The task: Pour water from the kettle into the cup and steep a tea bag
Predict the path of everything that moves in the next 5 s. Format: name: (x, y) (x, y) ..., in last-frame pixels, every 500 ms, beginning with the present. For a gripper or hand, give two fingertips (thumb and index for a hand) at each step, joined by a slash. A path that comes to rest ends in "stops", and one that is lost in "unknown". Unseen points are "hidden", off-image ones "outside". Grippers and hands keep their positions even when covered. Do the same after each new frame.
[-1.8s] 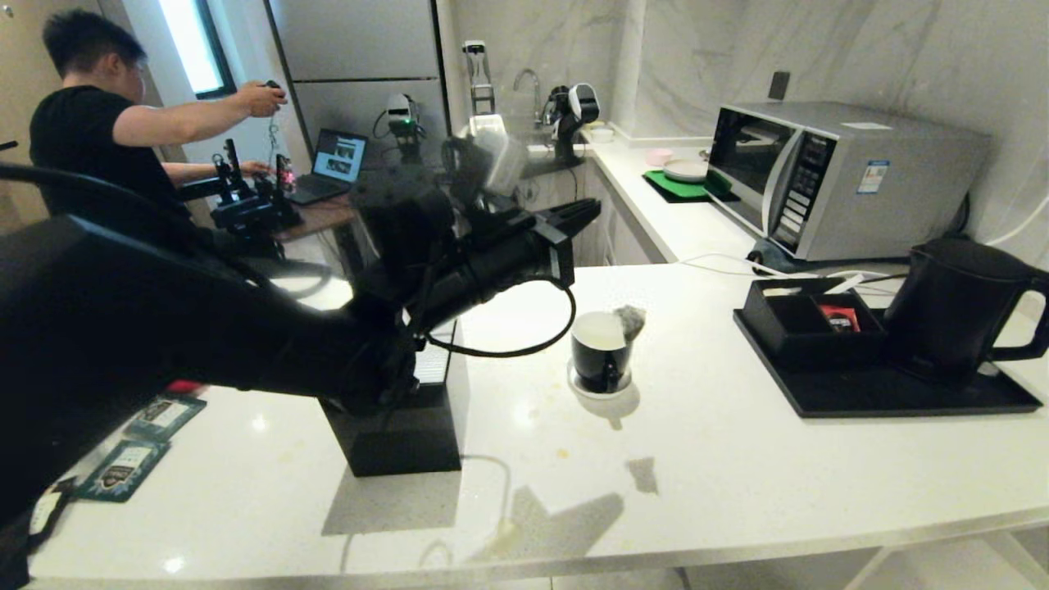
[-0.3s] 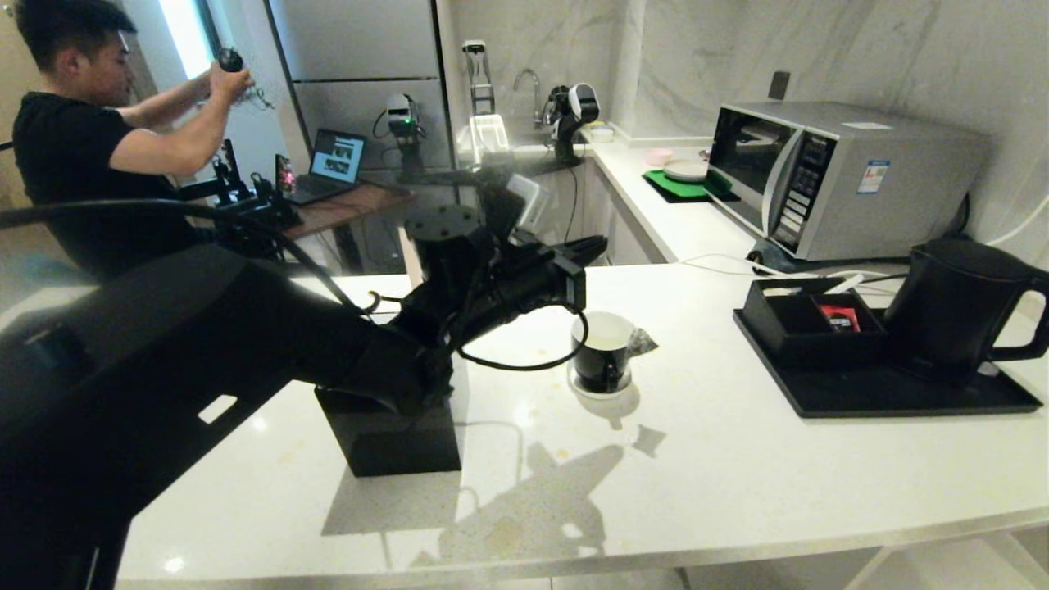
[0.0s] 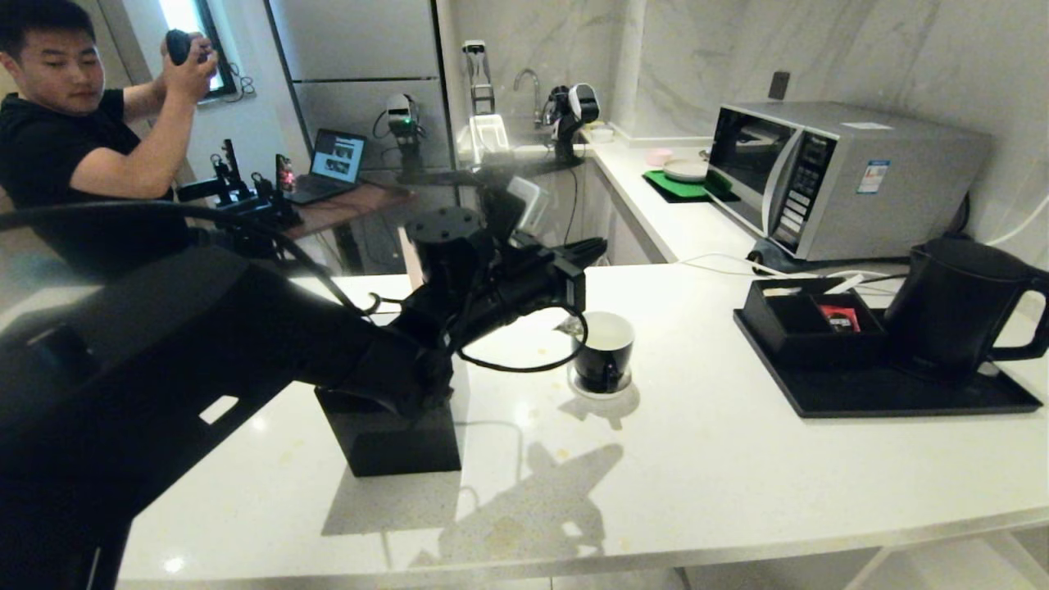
pyramid tea bag: (569, 325) (608, 336) (600, 336) (599, 342) (602, 348) hidden hidden hidden hidden hidden hidden
hand on the left: (190, 62)/(197, 48) (199, 105)/(217, 118) (239, 85)/(257, 90) (231, 122)/(247, 127) (218, 162)/(229, 158) (214, 171)/(224, 167) (219, 157)/(227, 150) (206, 128)/(214, 118) (178, 99)/(184, 86) outside (230, 146)/(244, 143)
hand on the right: (184, 54)/(202, 41) (39, 136)/(54, 154) outside (66, 243)/(82, 243) (174, 206)/(187, 208) (209, 237)/(221, 243) (216, 251)/(229, 256) (210, 219)/(225, 227) (239, 196)/(252, 194) stops
robot's left gripper: (602, 241)/(603, 242) (600, 244)/(602, 245) (598, 247)/(600, 248) (599, 255)/(600, 256) (610, 264)/(611, 265) (623, 273)/(624, 273) (631, 280)/(633, 281) (642, 285)/(643, 285) (658, 291)/(659, 292) stops

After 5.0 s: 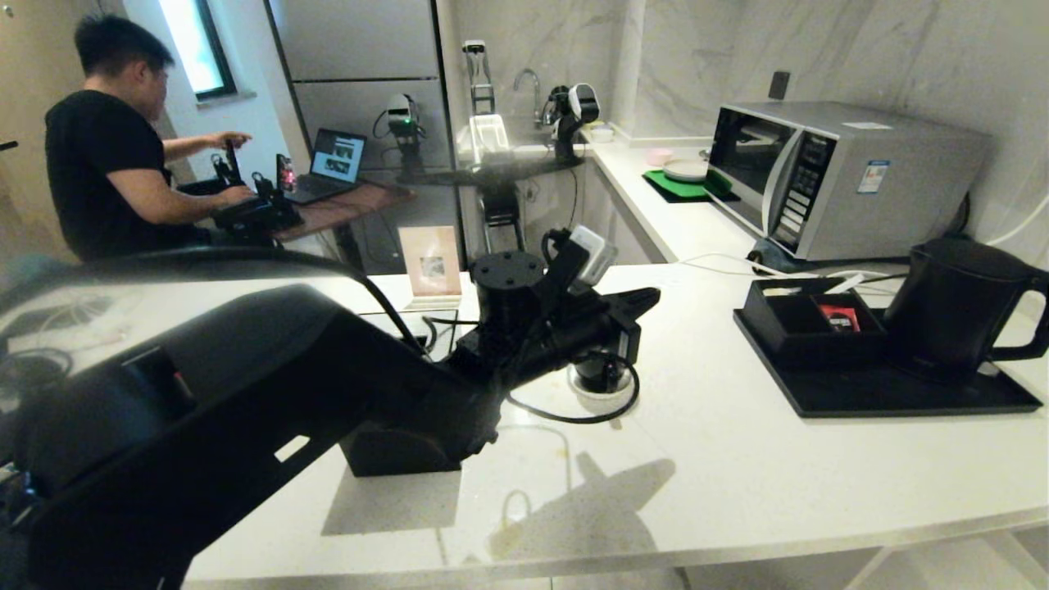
pyramid tea bag: hidden (631, 339) (660, 339) (660, 332) (602, 310) (638, 335) (625, 339) (613, 344) (603, 347) (603, 347) (608, 340)
hand on the left: (230, 146)/(244, 143) (260, 177)/(273, 170) (264, 178)/(277, 173) (264, 177)/(277, 172) (264, 177)/(277, 172) (264, 177)/(277, 170) (264, 177)/(277, 171) (264, 177)/(277, 172) (256, 176)/(269, 172) (228, 173)/(239, 171) outside
hand on the right: (243, 195)/(256, 193) (259, 190)/(274, 190) (296, 195)/(309, 197) (300, 197)/(315, 198) (300, 197)/(315, 198) (300, 197)/(315, 198) (300, 197)/(315, 198) (300, 197)/(315, 198) (300, 197)/(315, 198) (300, 197)/(315, 198) (284, 187)/(297, 187)
robot's left gripper: (655, 291)/(657, 292) (660, 250)/(662, 251) (661, 233)/(663, 234) (650, 223)/(651, 224) (636, 219)/(638, 220) (633, 235)/(635, 235) (630, 247)/(631, 248) (626, 253)/(628, 254) (622, 269)/(624, 270) (621, 268)/(623, 269) (622, 250)/(623, 250)

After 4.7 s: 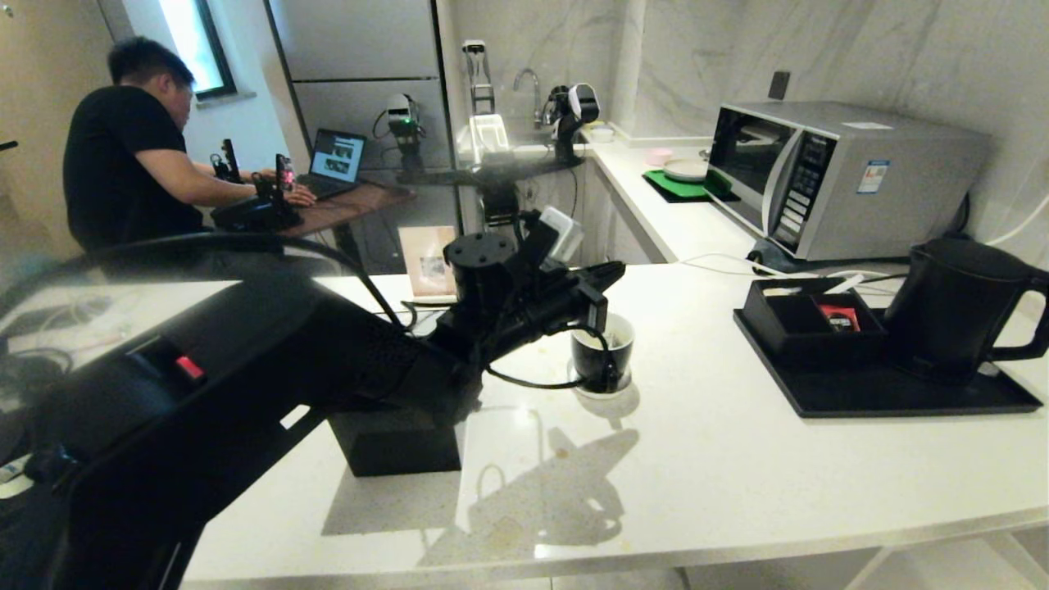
pyramid tea bag: (603, 347) (610, 336) (617, 324) (619, 319) (613, 327) (607, 335) (605, 339) (606, 340) (605, 343) (605, 348) (603, 352)
hand on the left: (218, 172)/(230, 170) outside outside outside outside (198, 157)/(208, 149) (194, 127)/(205, 121) (187, 82)/(201, 78) (208, 46)/(219, 40) (240, 60)/(251, 55) (292, 111)/(305, 111)
hand on the right: (300, 197)/(315, 198) (276, 183)/(288, 182) (252, 168)/(262, 165) (236, 159)/(244, 154) (235, 160)/(244, 155) (235, 160)/(244, 155) (227, 152)/(235, 146) (215, 139)/(222, 131) (220, 85)/(227, 77) (246, 69)/(255, 62) (302, 121)/(312, 115)
robot's left gripper: (622, 264)/(623, 265) (623, 236)/(624, 237) (624, 214)/(626, 215) (623, 214)/(624, 214) (623, 220)/(624, 221) (621, 234)/(623, 235) (619, 242)/(621, 243) (617, 252)/(618, 253) (616, 258)/(617, 258) (610, 269)/(611, 270) (609, 272)/(611, 273)

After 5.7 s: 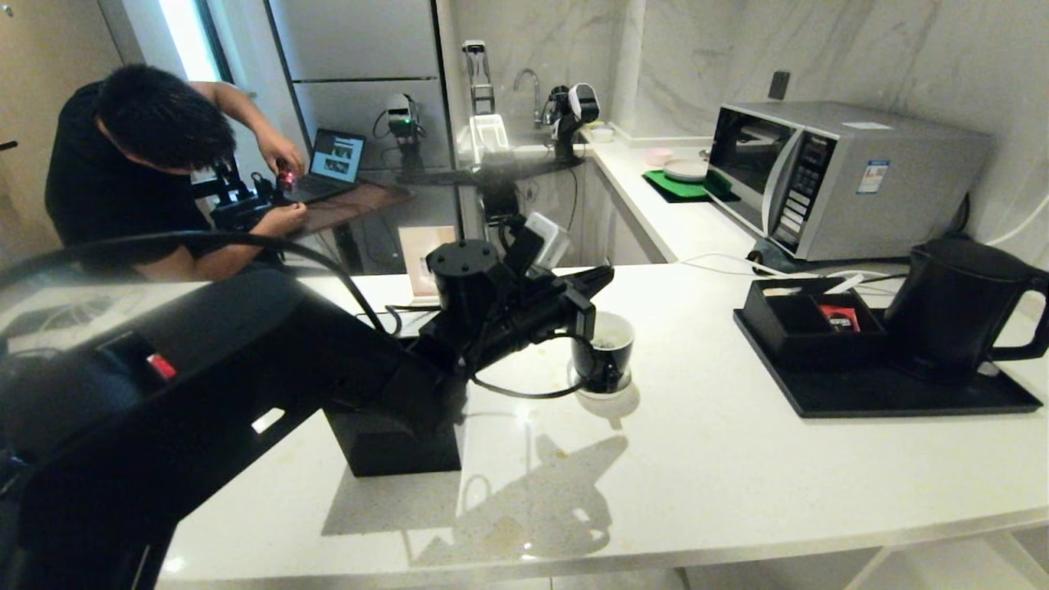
pyramid tea bag: (601, 351) (603, 338) (599, 317) (578, 293) (552, 276) (515, 291) (496, 298) (471, 298) (452, 308) (445, 321) (439, 334)
hand on the left: (280, 170)/(295, 175) (280, 168)/(294, 170) (274, 164)/(287, 161) (270, 157)/(284, 152) (267, 148)/(280, 142) (266, 142)/(280, 139) (263, 143)/(278, 139) outside outside (272, 139)/(285, 136) (268, 140)/(281, 135)
hand on the right: (295, 210)/(307, 206) (290, 206)/(299, 203) (284, 204)/(293, 201) (281, 192)/(290, 187) (275, 184)/(284, 176) outside (279, 182)/(290, 177) outside (280, 184)/(292, 179) (278, 179)/(288, 173) (275, 174)/(283, 168)
robot's left gripper: (609, 269)/(611, 270) (609, 248)/(611, 248) (605, 216)/(607, 217) (586, 179)/(588, 180) (550, 157)/(552, 157) (511, 177)/(513, 178) (475, 169)/(477, 170) (455, 175)/(457, 175) (437, 193)/(438, 194) (413, 200)/(415, 200) (393, 223)/(395, 224)

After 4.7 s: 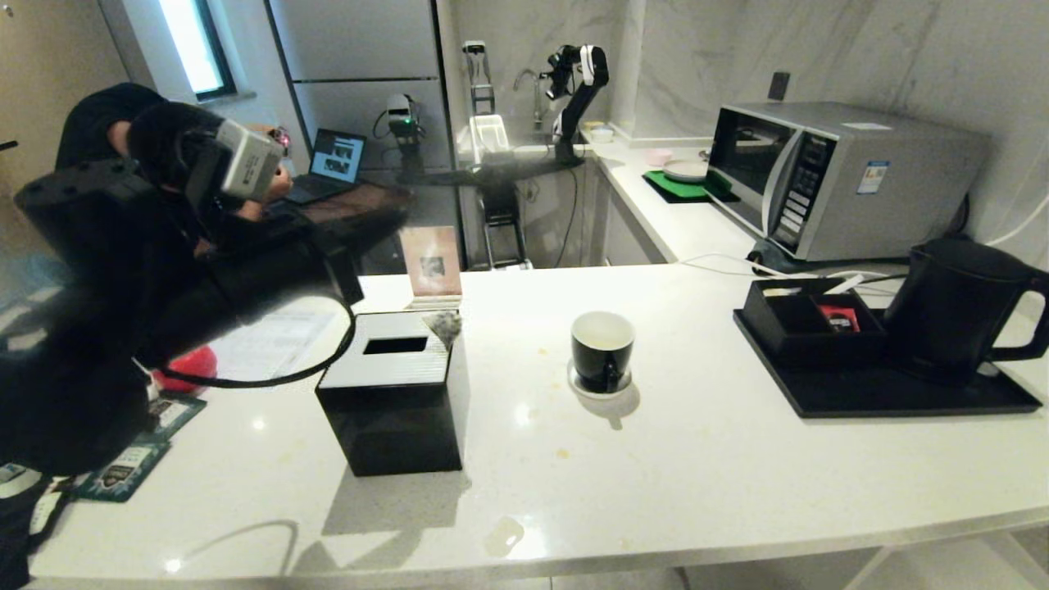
pyramid tea bag: (443, 328) (435, 339) (421, 334) (408, 337) (395, 339) (391, 343) (397, 351) hidden hidden hidden hidden
robot's left gripper: (403, 213)/(404, 214) (388, 224)/(390, 225) (382, 218)/(383, 218) (374, 219)/(376, 219) (371, 224)/(372, 225) (369, 233)/(371, 233) (372, 250)/(373, 251) (375, 275)/(376, 275) (382, 301)/(383, 301) (384, 308)/(385, 309) (380, 307)/(390, 312)

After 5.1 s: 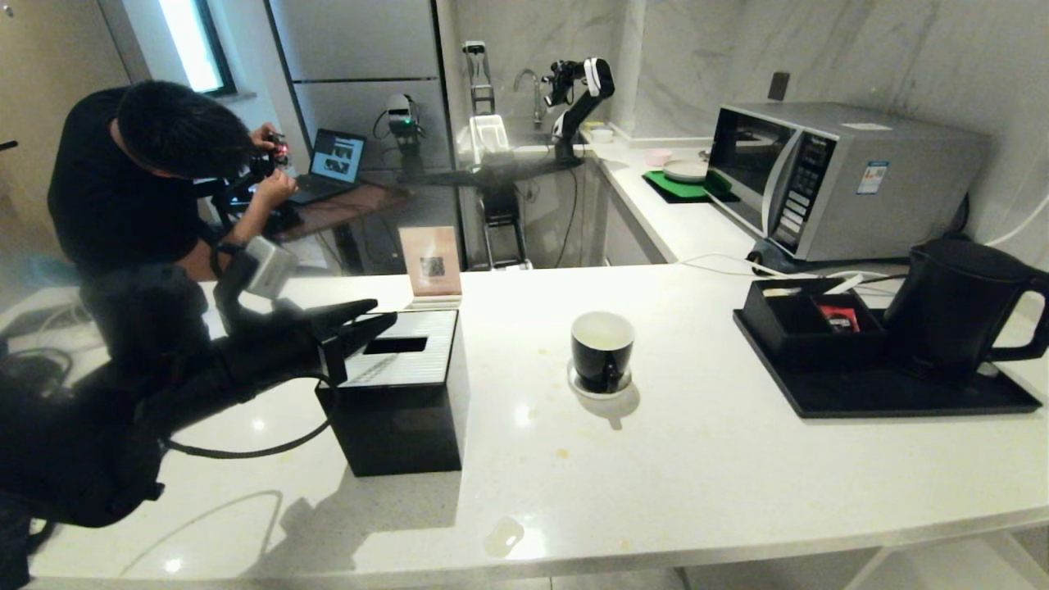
hand on the left: (264, 146)/(279, 138) (265, 148)/(279, 140) (265, 150)/(280, 143) (266, 152)/(281, 146) (268, 157)/(284, 151) (267, 161)/(283, 155) (264, 163)/(279, 157) (265, 165)/(279, 157) (266, 170)/(281, 163) (263, 176)/(278, 169) (222, 172)/(234, 164)
hand on the right: (277, 175)/(287, 169) (263, 177)/(279, 178) (249, 179)/(271, 187) (237, 183)/(262, 195) (229, 191)/(253, 200) (225, 198)/(249, 205) (247, 183)/(270, 189) (275, 163)/(295, 166) stops
robot's left gripper: (376, 304)/(395, 314) (364, 287)/(406, 307) (357, 275)/(407, 300) (355, 272)/(409, 299) (353, 270)/(409, 298) (345, 267)/(402, 295) (339, 266)/(397, 293) (349, 257)/(376, 270) (341, 295)/(342, 296) (299, 378)/(301, 379) (251, 431)/(253, 432)

